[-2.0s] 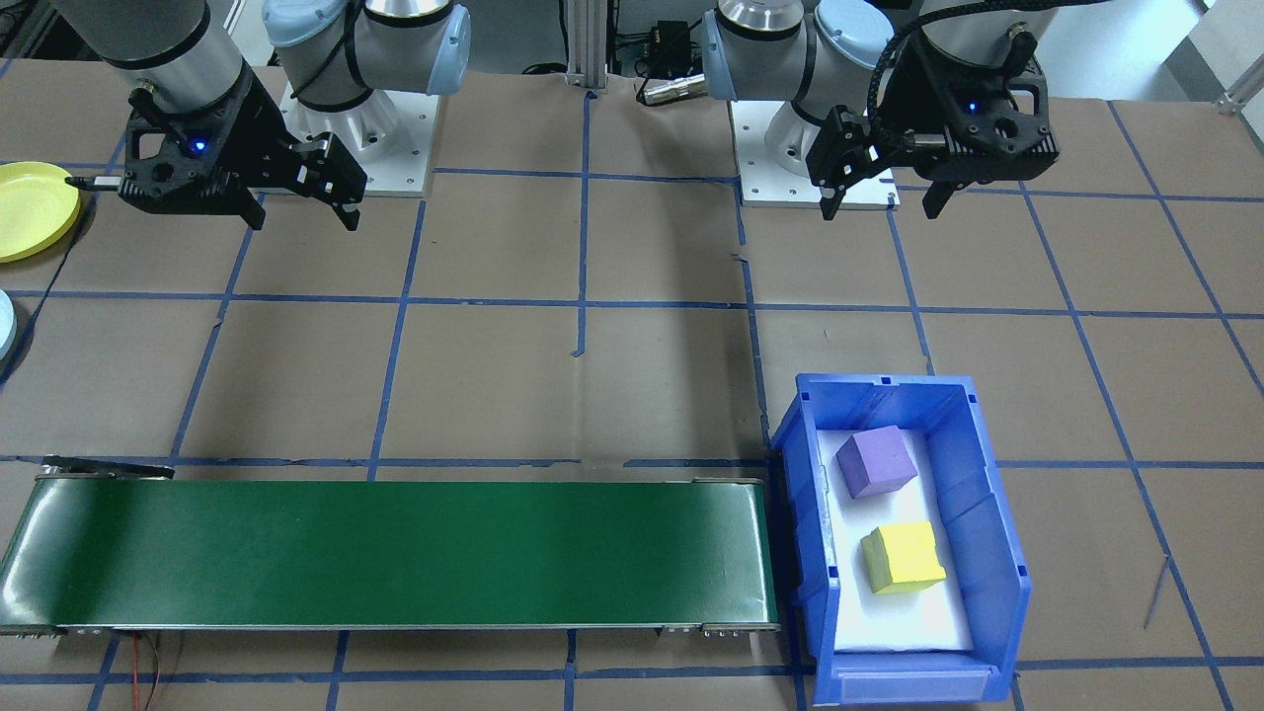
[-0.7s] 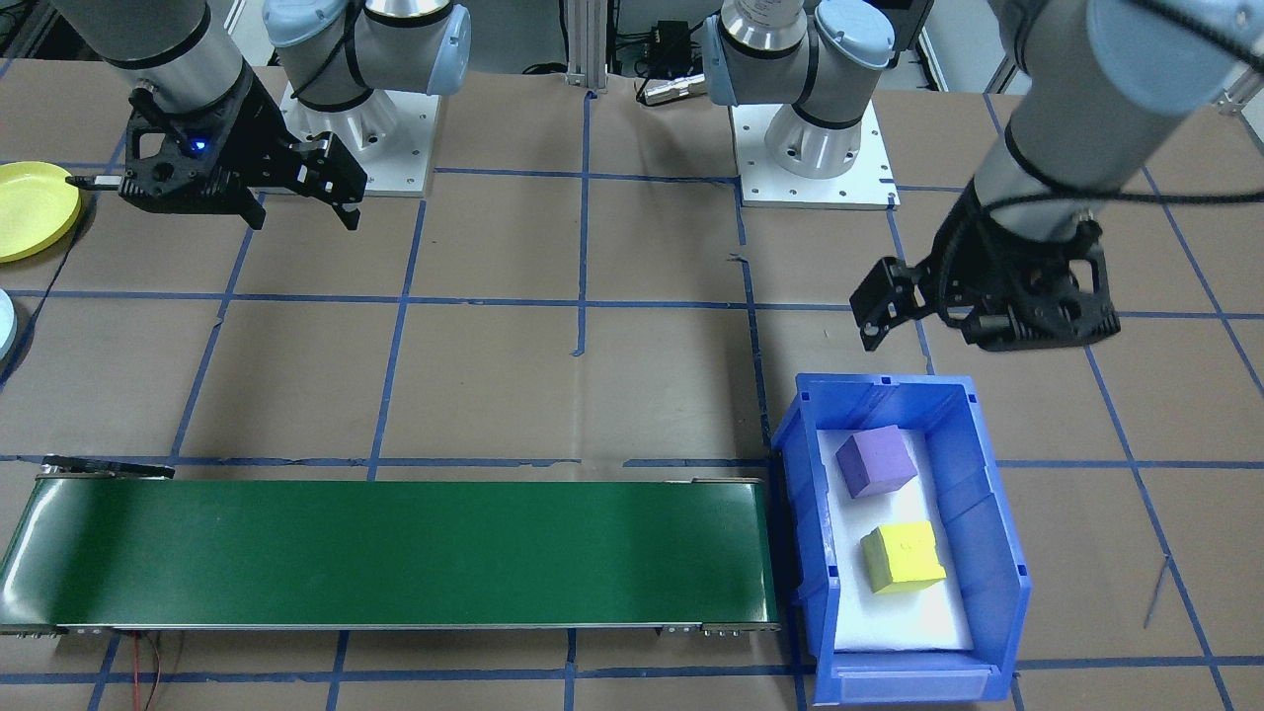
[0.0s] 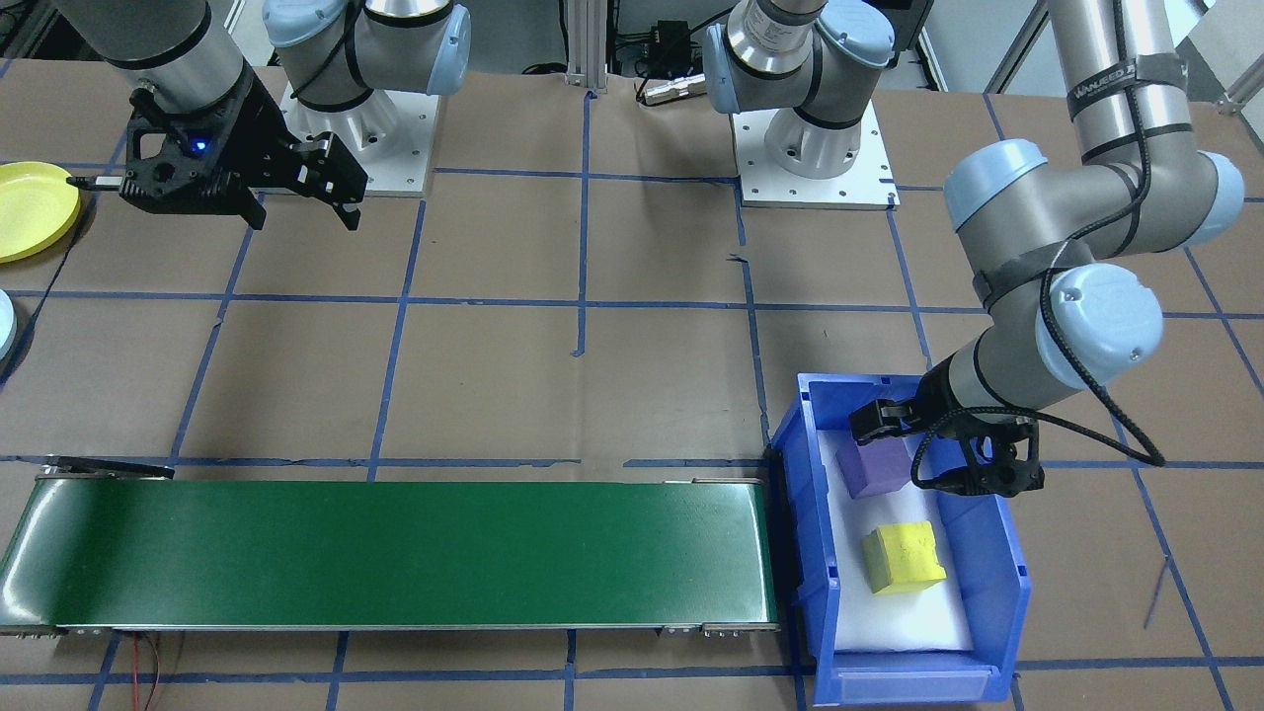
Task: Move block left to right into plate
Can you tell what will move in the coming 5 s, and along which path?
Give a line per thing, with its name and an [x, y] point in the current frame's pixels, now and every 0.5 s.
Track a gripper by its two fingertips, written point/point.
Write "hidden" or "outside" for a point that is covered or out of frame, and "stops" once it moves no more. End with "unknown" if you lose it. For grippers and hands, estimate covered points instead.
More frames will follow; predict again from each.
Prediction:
purple block: [875, 462] [893, 469] [911, 476] [913, 485] [843, 502] [772, 519] [704, 535] [672, 534] [639, 534] [606, 533] [573, 533]
robot's left gripper: [941, 430]/[867, 437] [894, 449]/[868, 451] [907, 470]/[883, 473] [946, 468]/[919, 472] [864, 494]/[833, 495] [761, 513]/[705, 511] [762, 515]/[678, 511] [813, 504]/[721, 502] [934, 531]/[847, 538] [943, 545]/[863, 550] [917, 557]/[883, 559]
robot's right gripper: [351, 222]/[263, 221] [351, 222]/[263, 221] [351, 222]/[263, 221] [350, 222]/[262, 221] [350, 222]/[262, 221] [359, 234]/[272, 235] [388, 351]/[307, 359] [432, 467]/[356, 477] [464, 508]/[391, 518] [476, 520]/[405, 530] [478, 520]/[409, 528]

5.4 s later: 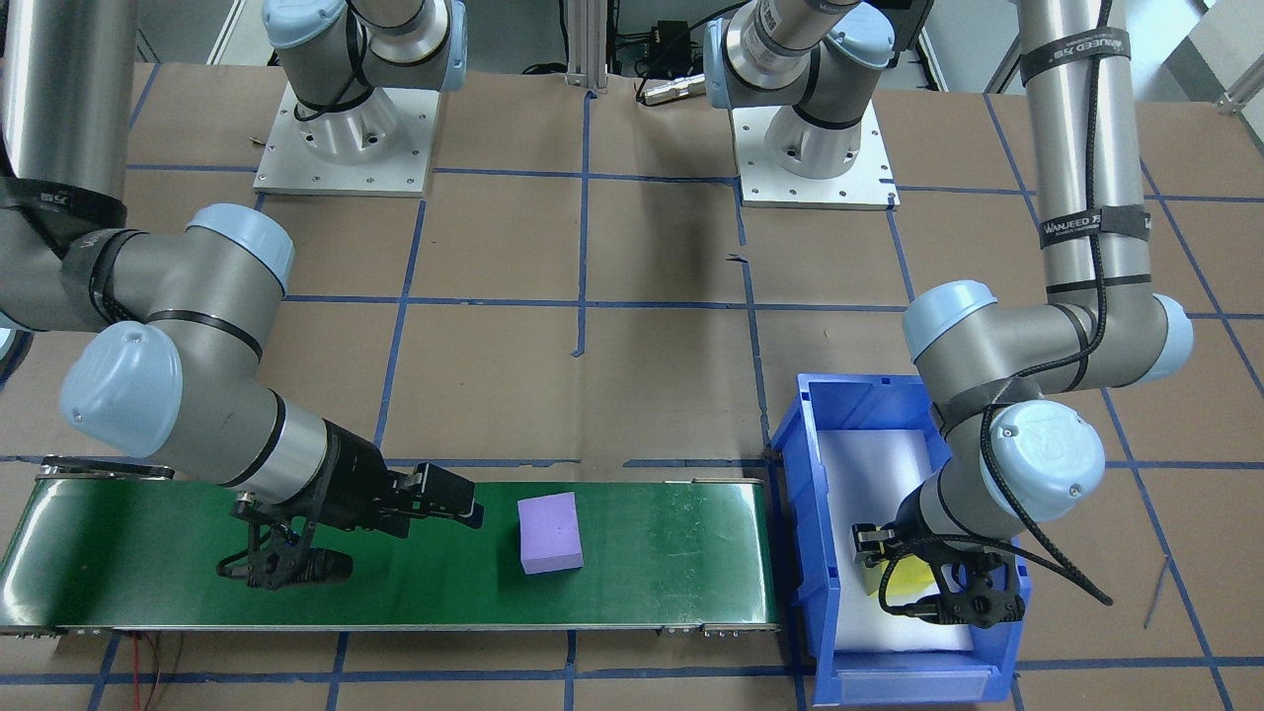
purple block: [549, 533] [518, 533] [489, 535] [461, 538] [433, 541] [297, 503] [129, 453] [2, 415] hidden hidden hidden
yellow block: [903, 563] [914, 542] [876, 534] [806, 535] [735, 537] [712, 540] [704, 543] [690, 545] [659, 545] [627, 545] [596, 545]
robot's left gripper: [907, 558]/[881, 560] [938, 544]/[910, 545] [893, 491]/[863, 491] [821, 486]/[789, 486] [743, 527]/[711, 525] [733, 537]/[695, 534] [759, 534]/[676, 528] [777, 491]/[687, 484] [833, 350]/[736, 344] [933, 227]/[832, 226] [940, 204]/[843, 205]
robot's right gripper: [478, 519]/[410, 528] [479, 517]/[411, 525] [480, 516]/[412, 524] [482, 514]/[415, 521] [469, 521]/[434, 524] [400, 546]/[367, 551] [190, 492]/[146, 503] outside outside outside outside

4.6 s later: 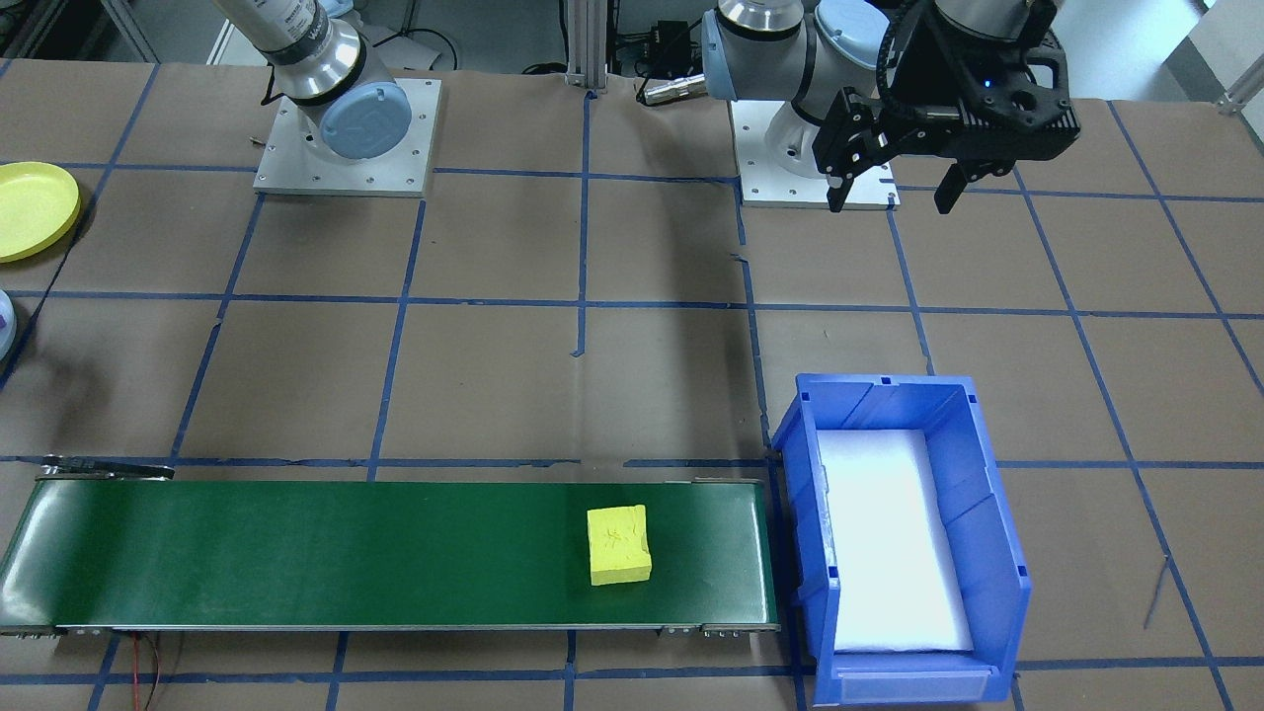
yellow block: [618, 545] [587, 545] [555, 545] [521, 545] [488, 545] [453, 545] [418, 546] [385, 547] [341, 547] [216, 527] [109, 510]
robot's right gripper: outside [10, 373]/outside [175, 453]/[86, 468] [295, 520]/[217, 525] [348, 551]/[281, 552] [384, 535]/[320, 536] [391, 531]/[328, 531] [394, 526]/[331, 526] [388, 531]/[334, 531] [328, 553]/[300, 556] [119, 477]/[83, 487]

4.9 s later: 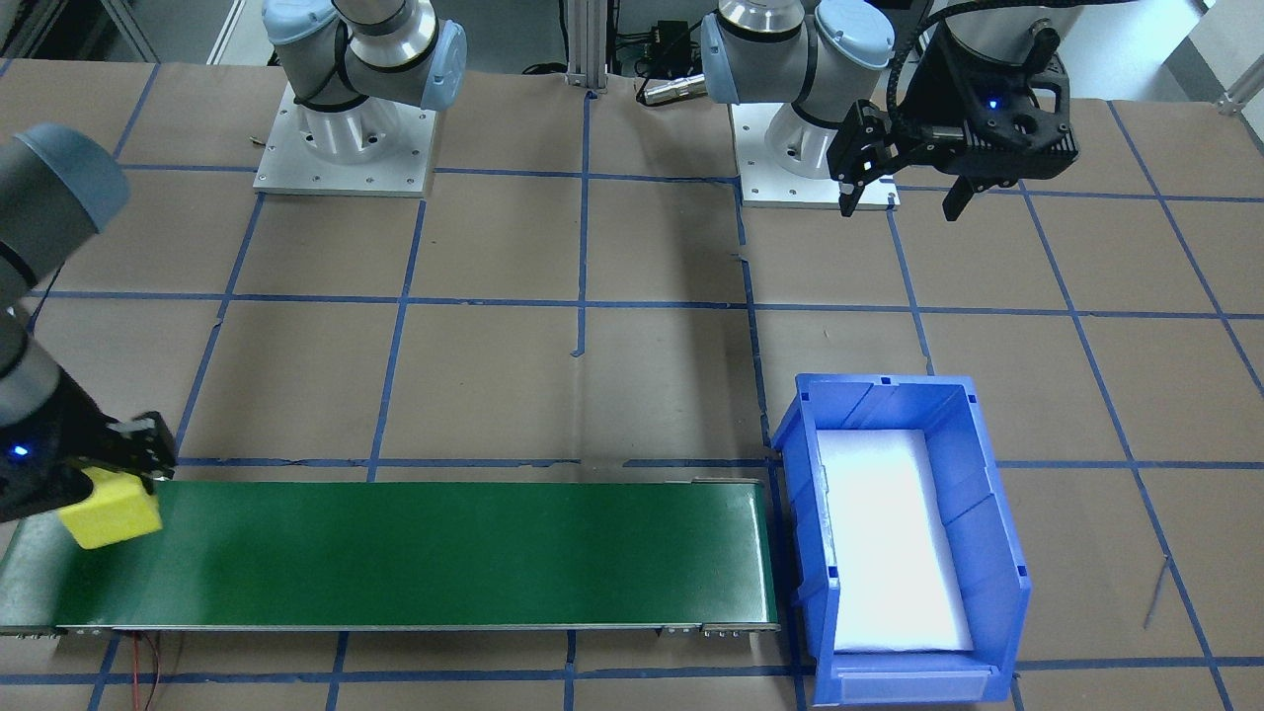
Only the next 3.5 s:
yellow block: [109, 510] hidden hidden hidden hidden [28, 203] stops
robot's right gripper: [154, 496]/[117, 506] outside outside [14, 187]/outside [7, 202]/outside [35, 280]/outside [201, 332]/[115, 336] [301, 263]/[206, 261]

